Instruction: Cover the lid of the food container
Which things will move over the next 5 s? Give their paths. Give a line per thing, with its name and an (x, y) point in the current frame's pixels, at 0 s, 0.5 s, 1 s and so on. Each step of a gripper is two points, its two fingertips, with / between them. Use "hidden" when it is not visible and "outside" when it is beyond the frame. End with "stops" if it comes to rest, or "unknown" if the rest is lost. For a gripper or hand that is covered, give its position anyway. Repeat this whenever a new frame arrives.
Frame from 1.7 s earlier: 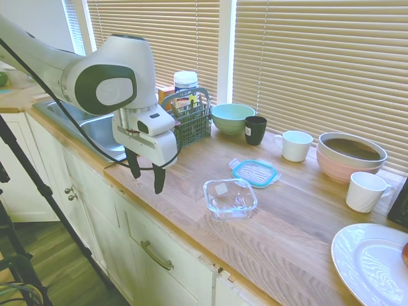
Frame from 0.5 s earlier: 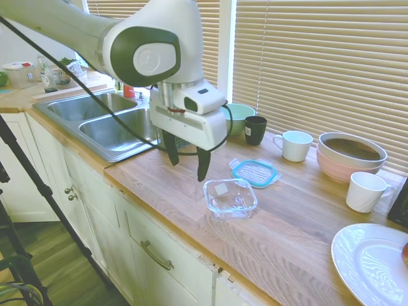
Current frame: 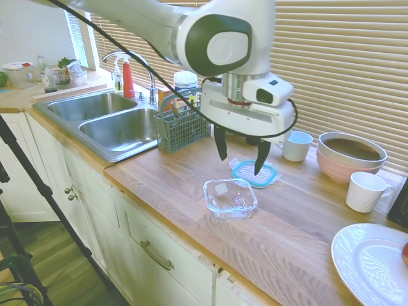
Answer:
clear lid with teal rim: (254, 173) (254, 173) (254, 173) (254, 173) (254, 173) (254, 173) (254, 173) (251, 171) (245, 168) (241, 166) (241, 165)
gripper: (257, 169)/(228, 156) (287, 164)/(258, 153) (284, 170)/(258, 159) (283, 178)/(259, 165) (278, 181)/(256, 167) (278, 184)/(256, 169) (277, 179)/(256, 165) (275, 177)/(254, 163) (269, 174)/(255, 164) (263, 171)/(257, 167) (260, 169)/(260, 169)

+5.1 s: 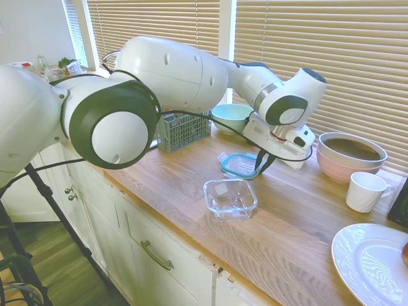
clear lid with teal rim: (242, 165) (239, 160) (237, 155) (234, 151) (232, 145) (225, 131) (211, 132) (209, 144) (209, 158) (222, 178) (230, 189)
gripper: (260, 168)/(259, 168) (259, 155)/(259, 155) (252, 144)/(252, 144) (243, 134)/(243, 134) (234, 122)/(234, 122) (228, 109)/(228, 109) (207, 105)/(207, 105) (205, 115)/(205, 115) (209, 132)/(209, 132) (224, 154)/(224, 154) (235, 163)/(235, 163)

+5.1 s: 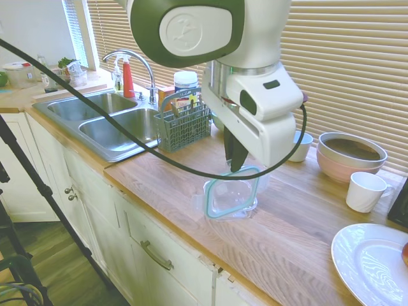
clear lid with teal rim: (232, 192) (231, 191) (230, 193) (240, 197) (243, 185) (233, 176) (230, 176) (227, 172) (222, 173) (221, 176) (224, 178)
glass food container: (230, 199) (230, 199) (230, 199) (230, 199) (230, 199) (229, 198) (226, 193) (223, 189) (221, 187) (221, 186) (224, 185)
gripper: (235, 165)/(235, 165) (234, 162)/(234, 162) (235, 165)/(235, 165) (246, 170)/(246, 170) (246, 153)/(246, 153) (230, 143)/(230, 143) (226, 146)/(226, 146) (224, 142)/(224, 142) (210, 149)/(210, 149) (209, 156)/(209, 156) (212, 157)/(212, 157)

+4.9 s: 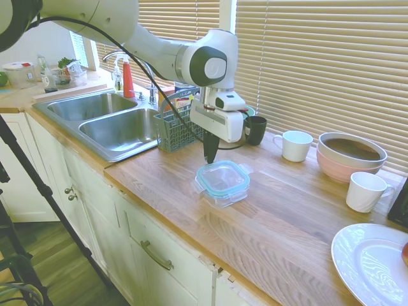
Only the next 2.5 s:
clear lid with teal rim: (223, 178) (228, 179) (231, 181) (233, 182) stops
glass food container: (223, 185) (228, 186) (231, 188) (232, 189) stops
gripper: (211, 158)/(211, 158) (215, 159)/(215, 159) (215, 163)/(212, 161) (220, 163)/(210, 158) (219, 158)/(200, 149) (193, 164)/(172, 151)

